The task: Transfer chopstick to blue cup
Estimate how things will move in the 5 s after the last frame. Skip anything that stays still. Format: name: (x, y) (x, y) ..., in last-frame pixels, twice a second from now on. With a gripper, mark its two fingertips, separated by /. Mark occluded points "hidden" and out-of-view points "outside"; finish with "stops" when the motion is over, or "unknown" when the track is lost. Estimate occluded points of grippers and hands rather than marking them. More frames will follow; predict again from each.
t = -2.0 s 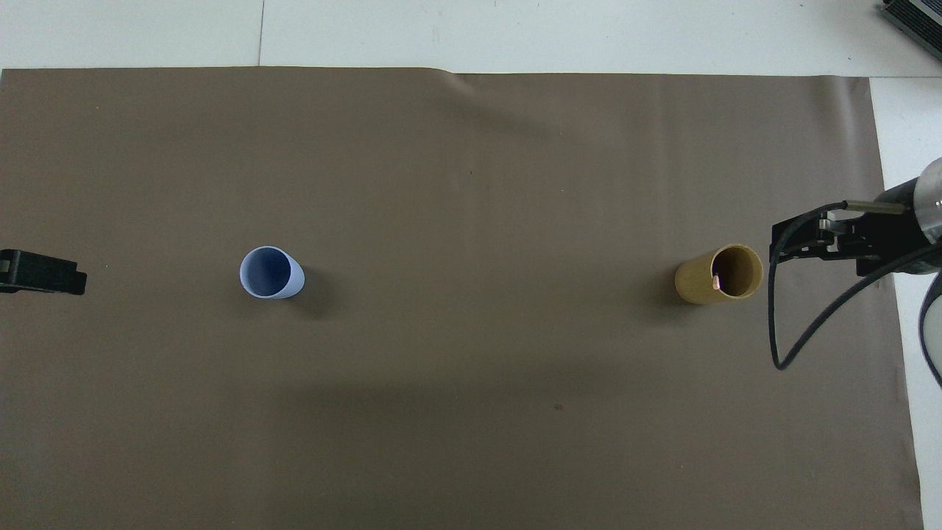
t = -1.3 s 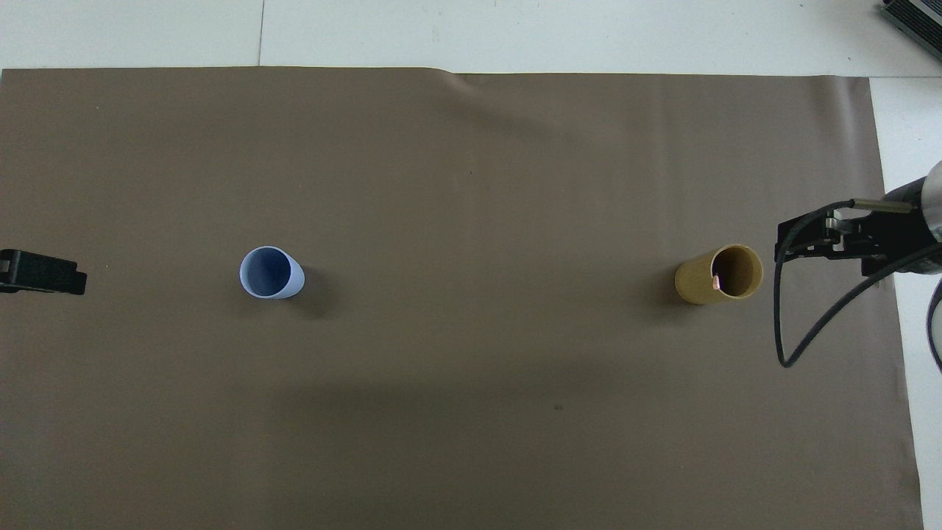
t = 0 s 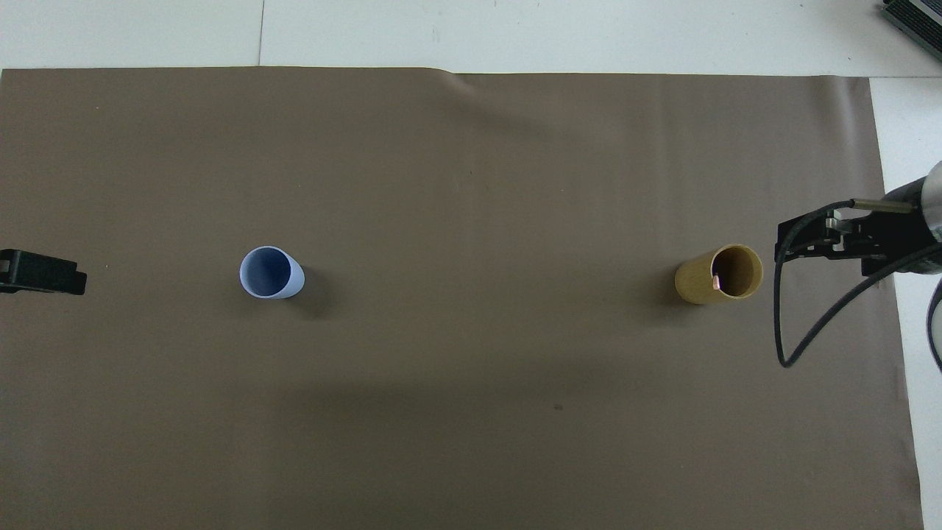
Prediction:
robot's left gripper: (72, 282)/outside (72, 282)/outside (72, 282)/outside (72, 282)/outside (72, 282)/outside (72, 282)/outside (109, 273)/(29, 272) (192, 273)/(125, 279) (255, 262)/(198, 271) (261, 266)/(214, 274) (246, 269)/(242, 270)
robot's right gripper: (863, 265)/(781, 253) (863, 265)/(781, 253) (863, 265)/(781, 253) (888, 268)/(806, 252) (878, 260)/(797, 246) (863, 250)/(784, 237) (816, 246)/(740, 238) (796, 252)/(724, 244) (797, 252)/(725, 244) (802, 251)/(729, 242) (807, 250)/(734, 241)

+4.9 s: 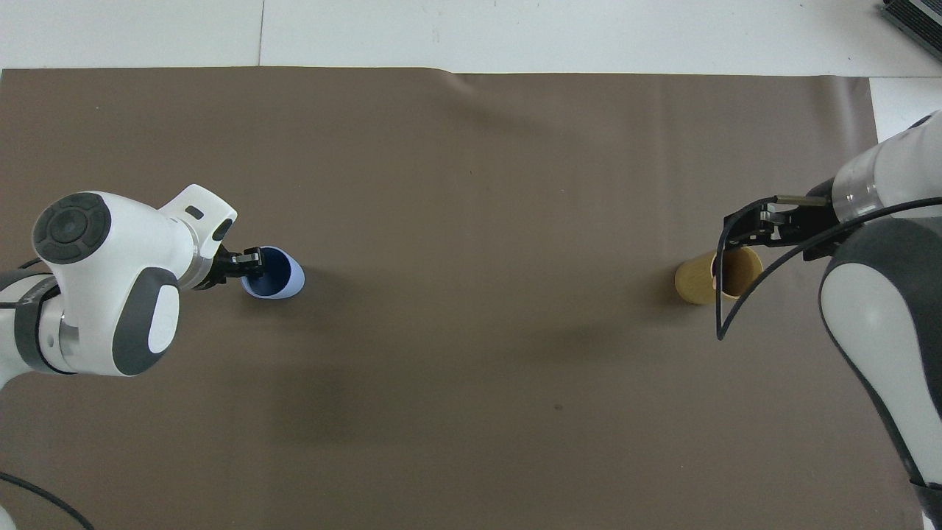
blue cup: (272, 274) (269, 264) (346, 254) (433, 275) (474, 287) stops
robot's left gripper: (248, 271)/(235, 273) (248, 260)/(244, 260) (326, 259)/(323, 259) (434, 275)/(430, 276) (452, 292)/(448, 292) (467, 274)/(437, 283) (433, 245)/(375, 262) (320, 241)/(251, 254) (199, 245)/(127, 250) (132, 238)/(51, 243) (109, 249)/(22, 253)
robot's right gripper: (807, 250)/(734, 242) (807, 250)/(734, 241) (807, 250)/(734, 241) (807, 250)/(734, 241) (807, 250)/(734, 241) (807, 250)/(734, 241) (807, 250)/(735, 241) (815, 241)/(742, 232) (762, 255)/(694, 259) (738, 274)/(682, 287) (724, 283)/(707, 288)

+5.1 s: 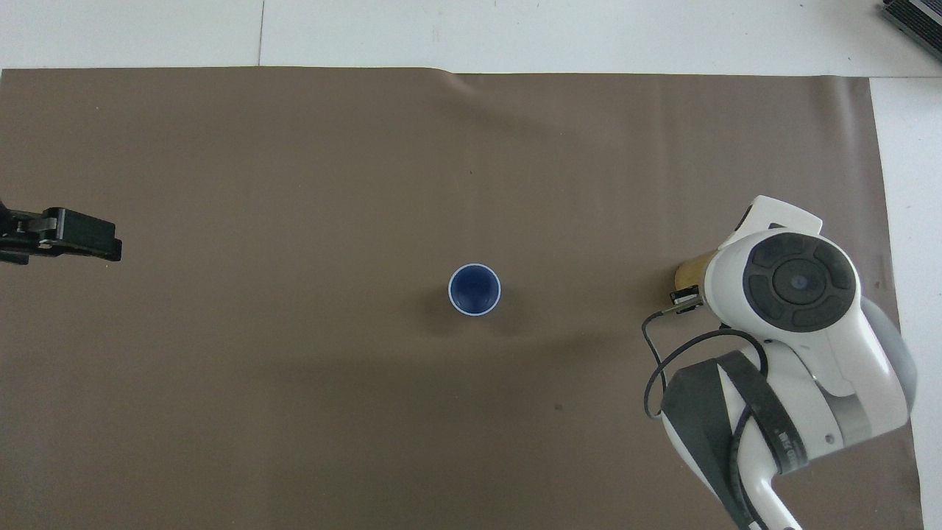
pink chopstick: hidden hidden (739, 260) (719, 252) (597, 257) (514, 278) (487, 292) hidden (462, 317) stops
robot's left gripper: (109, 249)/(21, 253) (108, 249)/(20, 254) (81, 248)/outside (89, 253)/(5, 260) stops
robot's right gripper: (721, 284)/(710, 288) (729, 281)/(722, 283) (777, 268)/(769, 270) (760, 260)/(752, 261) (644, 263)/(636, 263) (511, 305)/(503, 304) (502, 313)/(495, 312) (490, 310)/(482, 310) (499, 310)/(463, 307) (538, 303)/(471, 295) (636, 297)/(560, 281)

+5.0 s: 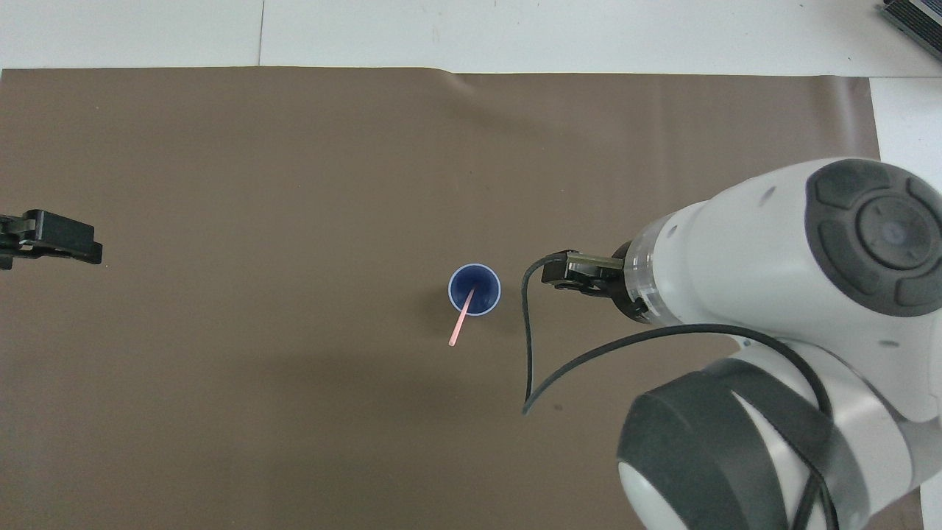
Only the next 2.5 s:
robot's right gripper: (637, 297)/(562, 280) (711, 268)/(632, 253) (755, 264)/(672, 250) (819, 256)/(731, 246) (871, 262)/(784, 250) (867, 278)/(780, 267)

